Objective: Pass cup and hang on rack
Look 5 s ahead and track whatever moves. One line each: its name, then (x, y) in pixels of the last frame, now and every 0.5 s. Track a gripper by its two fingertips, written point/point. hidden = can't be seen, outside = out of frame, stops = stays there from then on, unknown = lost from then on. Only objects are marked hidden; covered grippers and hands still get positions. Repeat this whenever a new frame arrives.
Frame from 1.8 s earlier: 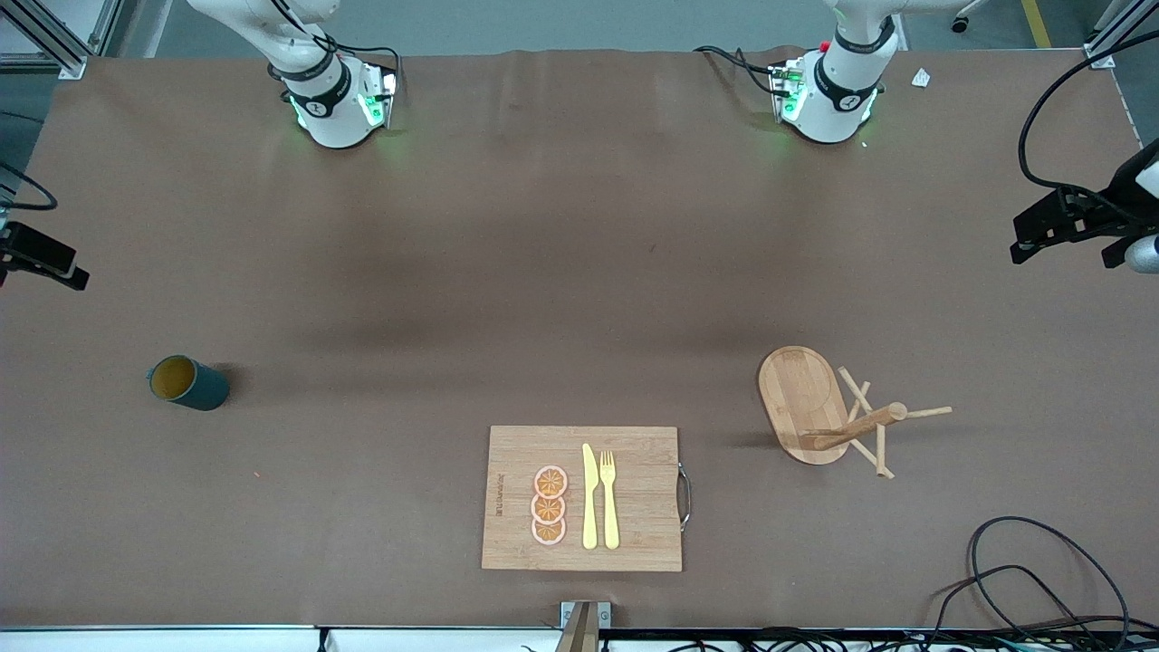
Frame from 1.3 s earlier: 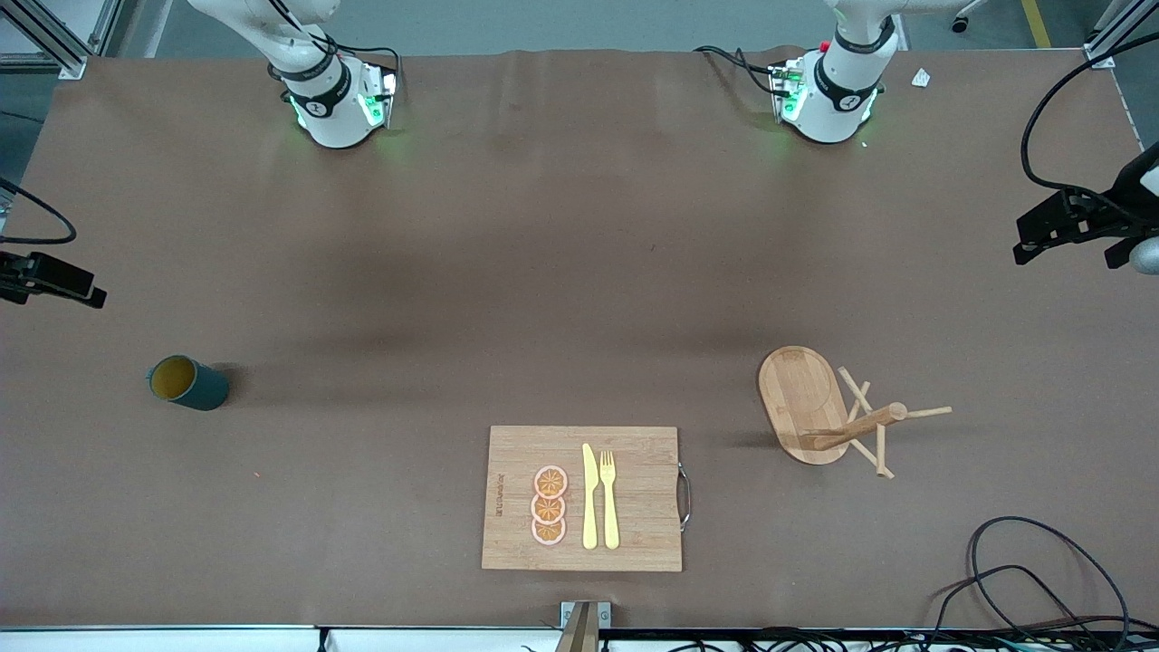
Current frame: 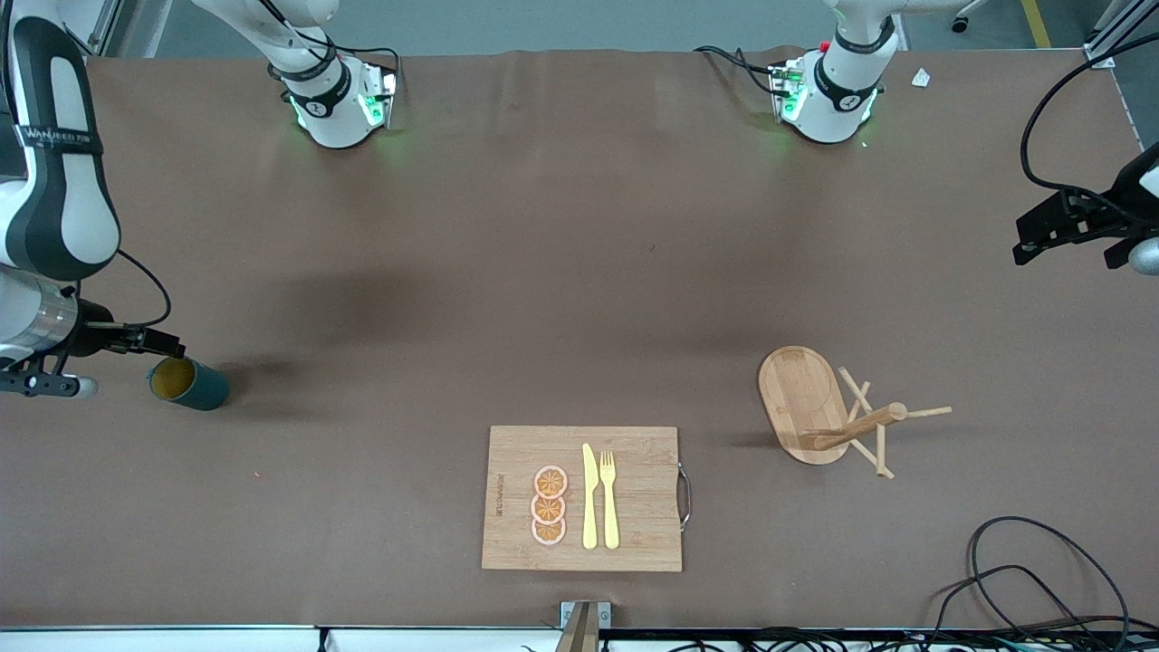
dark teal cup: (188, 382) (188, 382) (188, 382) (188, 382) (188, 382) (188, 382) (188, 382) (192, 381) (196, 378) (205, 369) (244, 335)
robot's right gripper: (127, 347)/(179, 352) (143, 365)/(192, 370) (156, 368)/(204, 372) (165, 372)/(213, 376) (176, 371)/(222, 375) (183, 372)/(224, 376) (195, 373)/(218, 375) (200, 374)/(210, 375) (201, 375)/(203, 375) (210, 368)/(212, 369) (240, 331)/(243, 332)

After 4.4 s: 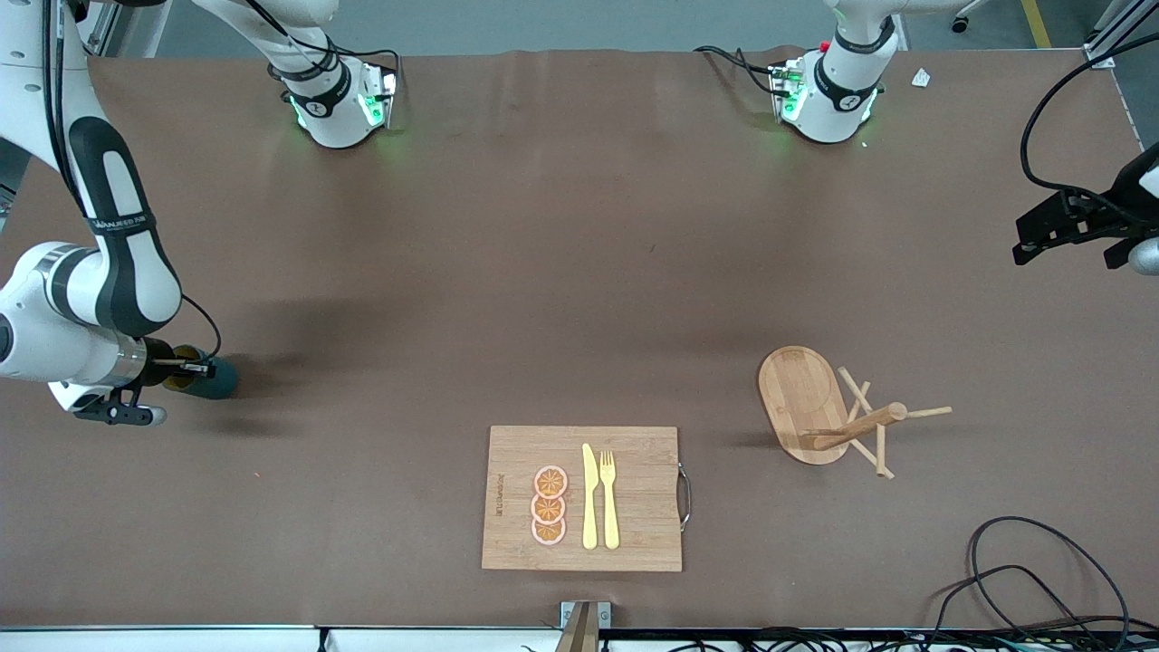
dark teal cup: (203, 373) (228, 340) (364, 298) (495, 269) (579, 260) (604, 278) stops
robot's left gripper: (1020, 259)/(1104, 262) (1019, 259)/(1104, 262) (1019, 259)/(1104, 262) (1019, 259)/(1104, 262) (1023, 264)/(1107, 266) (1024, 275)/(1106, 277) (976, 306)/(1049, 309) (938, 292)/(1010, 289) (868, 271)/(937, 258) (802, 263)/(868, 244) (736, 246)/(799, 221)
robot's right gripper: (208, 370)/(210, 370) (233, 338)/(235, 338) (390, 298)/(392, 299) (531, 267)/(533, 268) (592, 254)/(594, 255) (619, 276)/(621, 277) (626, 282)/(627, 283) (624, 283)/(626, 284) (620, 282)/(628, 287) (607, 274)/(637, 291) (588, 257)/(630, 283)

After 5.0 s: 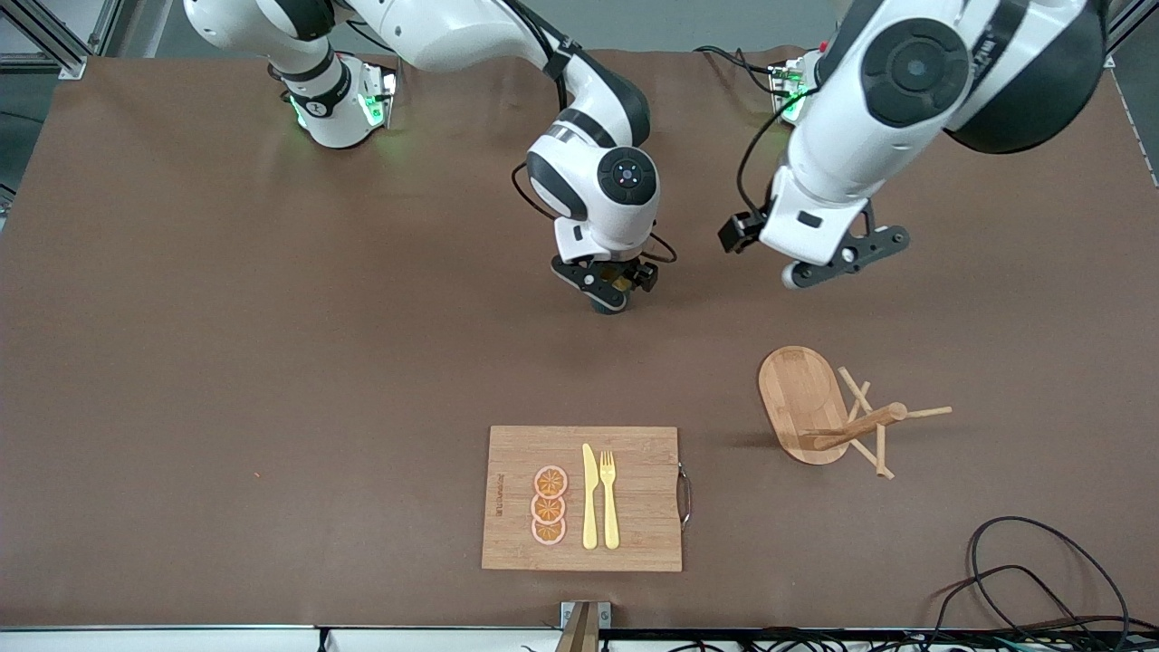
robot's left gripper: (738, 246)/(800, 222) (687, 229)/(747, 201) (631, 221)/(685, 190) (587, 224)/(634, 190) (570, 246)/(608, 215) (575, 269)/(609, 239) (574, 277)/(606, 249) (582, 284)/(610, 260) (584, 282)/(608, 261) (591, 277)/(612, 258) (599, 273)/(606, 266)
robot's right gripper: (589, 257)/(631, 283) (501, 257)/(551, 287) (271, 358)/(335, 374) (27, 362)/(106, 362) outside/(72, 311) (38, 292)/(108, 292) stops

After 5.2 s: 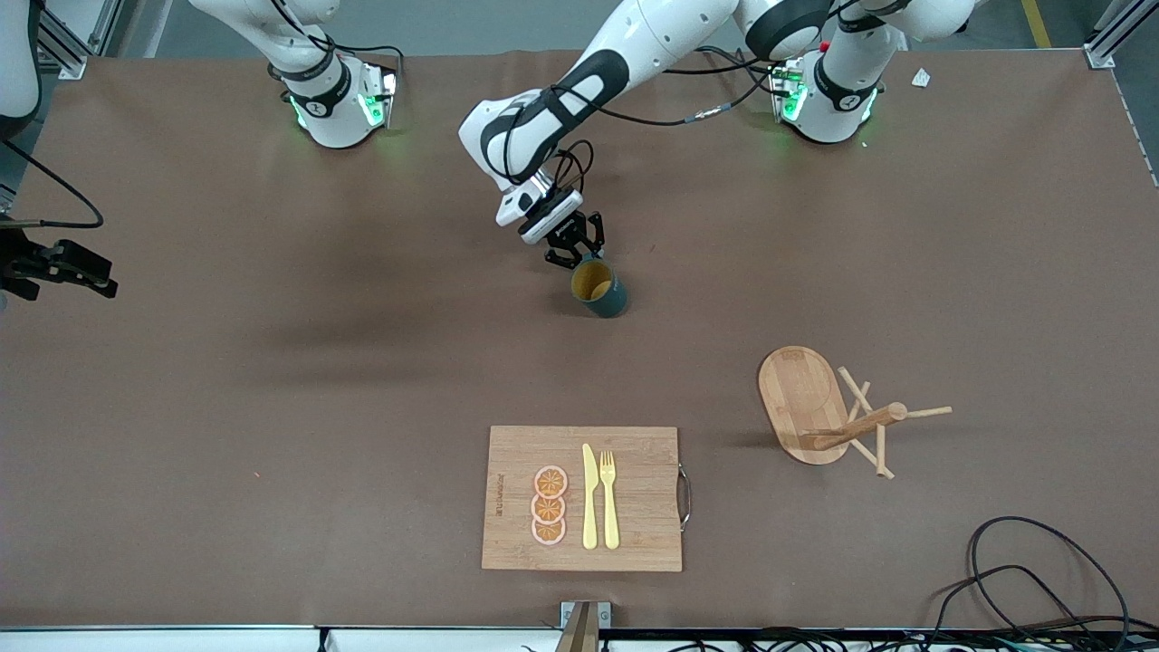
dark teal cup: (599, 288) (601, 301) (602, 313) (614, 321) (662, 329) (736, 331) (781, 339) (805, 347) (825, 354) (842, 360) (849, 364)
robot's left gripper: (598, 274)/(606, 268) (587, 288)/(596, 282) (580, 290)/(588, 282) (589, 289)/(597, 280) (645, 294)/(652, 285) (723, 295)/(730, 287) (795, 304)/(799, 298) (810, 310)/(814, 304) (838, 316)/(840, 311) (854, 324)/(855, 320) (858, 327)/(859, 323)

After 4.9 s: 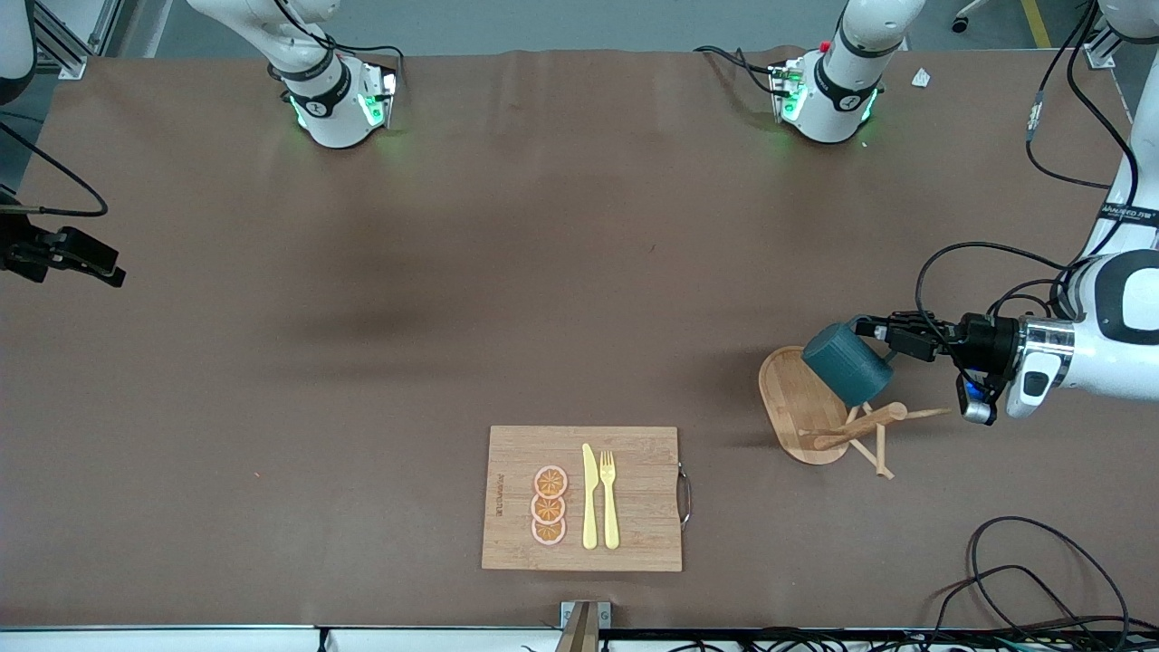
dark teal cup: (847, 362) (852, 371) (838, 386) stops
robot's left gripper: (858, 327)/(859, 322) (866, 334)/(866, 329) (876, 343)/(874, 328) (904, 348)/(902, 325) (947, 324)/(963, 303) (954, 296)/(991, 279) (934, 286)/(988, 274) (936, 288)/(1000, 281) (961, 281)/(1035, 278) (976, 271)/(1052, 266) (994, 251)/(1072, 245)

